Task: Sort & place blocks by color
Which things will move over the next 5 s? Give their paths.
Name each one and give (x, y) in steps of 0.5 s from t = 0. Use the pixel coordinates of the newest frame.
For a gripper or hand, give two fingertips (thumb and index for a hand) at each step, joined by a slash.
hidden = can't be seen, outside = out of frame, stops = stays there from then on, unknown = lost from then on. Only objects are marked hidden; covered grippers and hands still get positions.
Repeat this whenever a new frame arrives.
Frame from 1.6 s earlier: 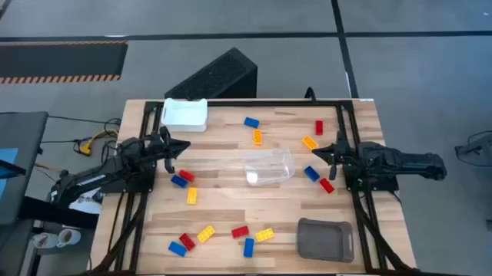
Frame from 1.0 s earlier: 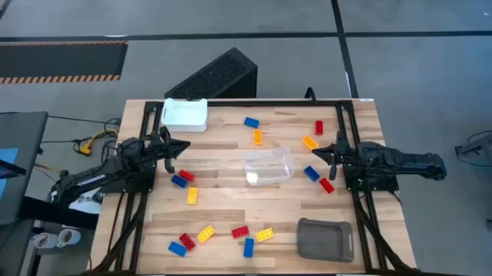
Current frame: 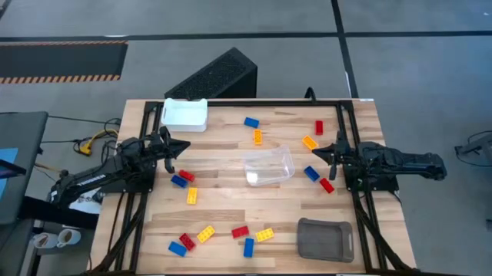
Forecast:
robot's right gripper: (312, 151)/(312, 149) (312, 151)/(312, 149) (312, 151)/(312, 149) (312, 151)/(312, 149) (312, 151)/(312, 149) (312, 151)/(312, 149) (312, 151)/(312, 149) (312, 151)/(312, 149) (312, 152)/(312, 150) (314, 143)/(314, 142) (315, 141)/(315, 140)

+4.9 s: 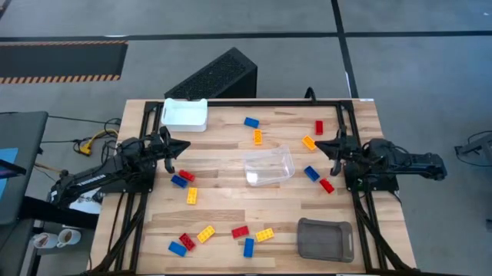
orange block: (310, 143) (310, 143) (310, 143) (310, 143) (310, 143) (310, 143) (310, 143) (310, 143) (309, 144) (312, 168) (319, 211)
robot's right gripper: (314, 142)/(315, 141) (323, 130)/(324, 129) (314, 131)/(315, 130) (310, 133)/(312, 131) (310, 136)/(318, 132) (307, 140)/(316, 136) (304, 144)/(312, 139) (305, 145)/(310, 142) (306, 143)/(309, 141) (302, 162)/(303, 159) (316, 220)/(316, 216)

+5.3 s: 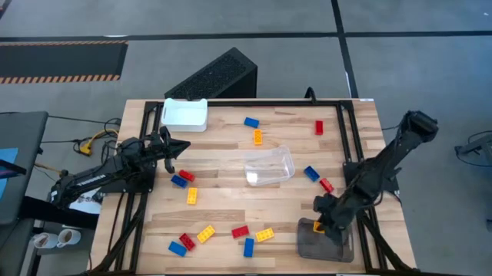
orange block: (322, 228) (320, 234) (319, 238) stops
human hand: outside outside outside outside outside outside outside outside outside (215, 271)/(221, 257) (220, 264)/(230, 250)
robot's left gripper: (191, 144)/(191, 144) (191, 144)/(191, 144) (191, 144)/(191, 144) (191, 144)/(191, 144) (190, 142)/(190, 142) (184, 138)/(184, 138) (198, 140)/(198, 140) (204, 149)/(204, 149) (227, 121)/(230, 132) (243, 112)/(243, 124) (248, 112)/(246, 122)
robot's right gripper: (317, 231)/(317, 226) (316, 238)/(317, 231) (290, 204)/(289, 196) (276, 179)/(276, 172) (274, 181)/(273, 173) (284, 157)/(284, 150) (284, 151)/(284, 144) (284, 154)/(284, 148) stops

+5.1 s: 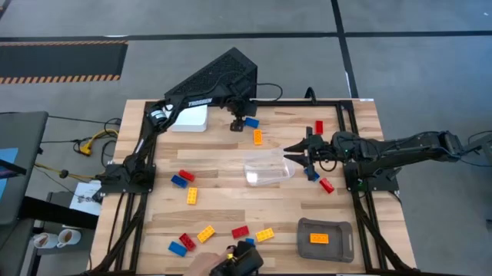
blue block: (251, 123) (251, 123) (251, 125) (245, 123) (239, 122) (233, 123) (217, 119) (214, 129) (243, 156) (258, 163) (263, 164)
robot's left gripper: (248, 113)/(245, 124) (249, 116)/(245, 126) (247, 122)/(245, 128) (242, 120)/(241, 124) (230, 123)/(230, 127) (227, 121)/(226, 125) (209, 120)/(210, 125) (200, 127)/(202, 131) (243, 159)/(243, 165) (254, 162)/(254, 168) (252, 157)/(252, 167)

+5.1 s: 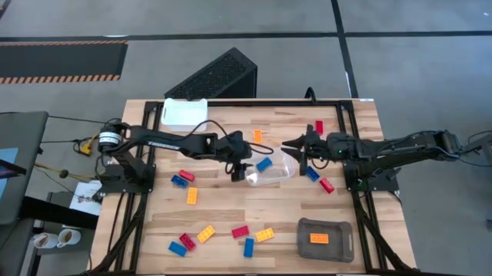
red block: (327, 186) (327, 186) (327, 186) (327, 186) (327, 186) (327, 186) hidden hidden hidden (294, 175) (273, 152)
robot's left gripper: (252, 154)/(252, 164) (249, 151)/(250, 158) (242, 152)/(243, 158) (226, 148)/(227, 155) (215, 145)/(216, 151) (216, 146)/(216, 152) (216, 147)/(217, 153) (216, 148)/(217, 154) (216, 148)/(217, 154) (222, 157)/(222, 164) (241, 151)/(242, 165)
robot's right gripper: (281, 147)/(282, 142) (295, 138)/(299, 135) (300, 141)/(305, 138) (313, 174)/(316, 171) (326, 187)/(330, 183) (323, 187)/(332, 179) (326, 189)/(336, 181) (327, 194)/(333, 188) (328, 194)/(330, 192) (293, 180)/(294, 177) (270, 157)/(271, 153)

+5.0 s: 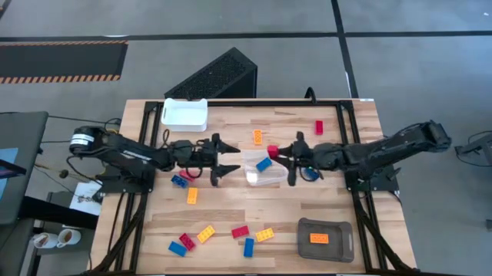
red block: (273, 152) (258, 160) (251, 165) (246, 157) (221, 122) (201, 103) (201, 107) hidden (199, 113) stops
robot's left gripper: (241, 151)/(242, 165) (254, 151)/(255, 167) (256, 155)/(255, 170) (256, 161)/(255, 164) (227, 121)/(228, 123) (202, 102)/(204, 104) (202, 106)/(206, 108) (199, 101)/(206, 106) (198, 135)/(201, 141) (197, 154)/(199, 159) (200, 174)/(200, 176)
robot's right gripper: (270, 157)/(271, 153) (255, 166)/(256, 161) (248, 173)/(249, 168) (249, 174)/(250, 167) (261, 176)/(262, 164) (261, 177)/(263, 165) (261, 178)/(263, 167) (262, 178)/(264, 167) (262, 178)/(263, 167) (258, 173)/(259, 161) (258, 171)/(259, 159)

